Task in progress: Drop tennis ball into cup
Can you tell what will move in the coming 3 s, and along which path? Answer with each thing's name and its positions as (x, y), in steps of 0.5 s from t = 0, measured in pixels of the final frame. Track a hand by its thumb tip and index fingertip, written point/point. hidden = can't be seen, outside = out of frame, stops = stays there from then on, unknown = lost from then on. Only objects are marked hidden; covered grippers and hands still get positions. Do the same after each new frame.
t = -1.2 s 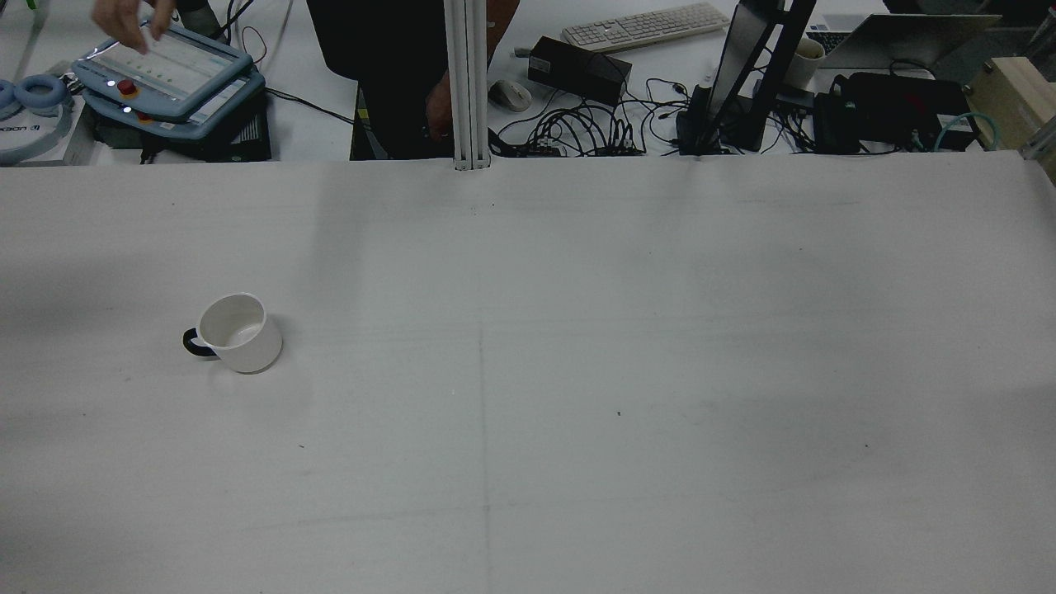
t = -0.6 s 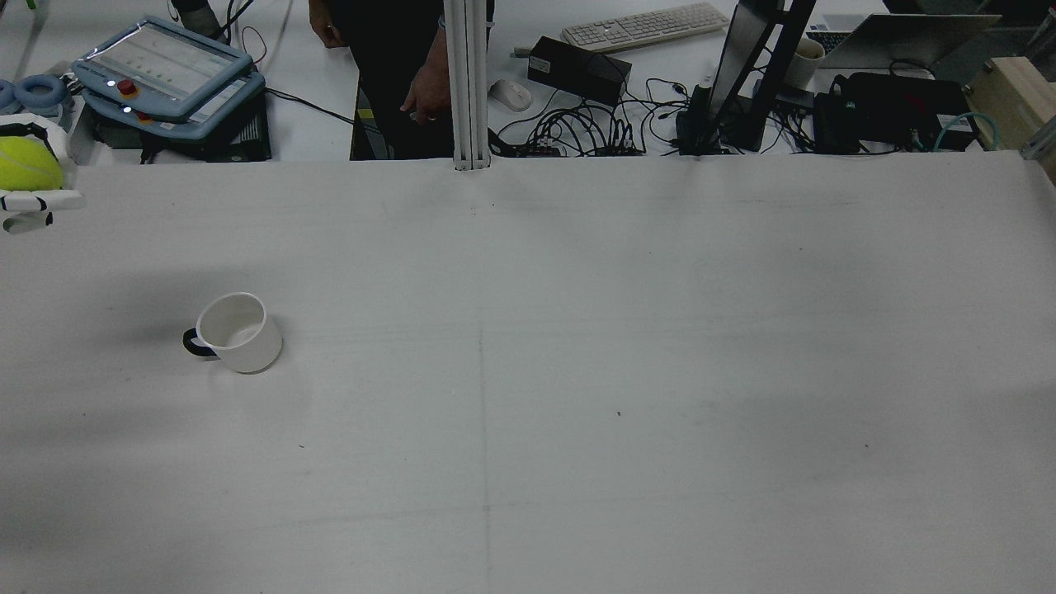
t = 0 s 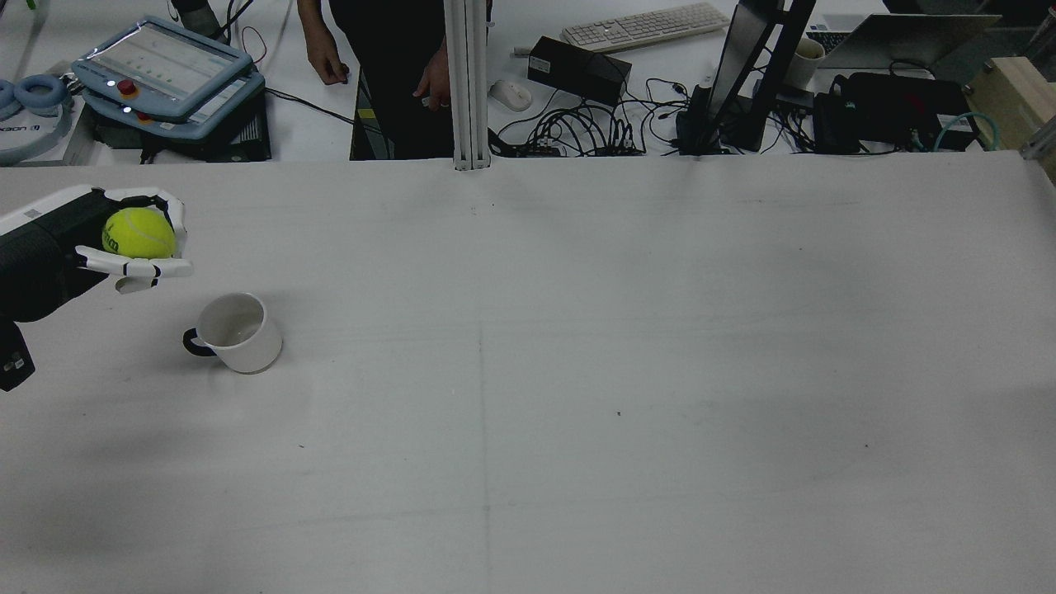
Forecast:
yellow tennis ball: (139, 236) (165, 248) (171, 243) (197, 271) (232, 326) (238, 333) (238, 333)
five-fingered robot hand: (190, 267)/(182, 236) (214, 280)/(206, 248) (218, 272)/(218, 234) (219, 263)/(228, 202) (191, 234)/(192, 139) (134, 180)/(120, 76) outside

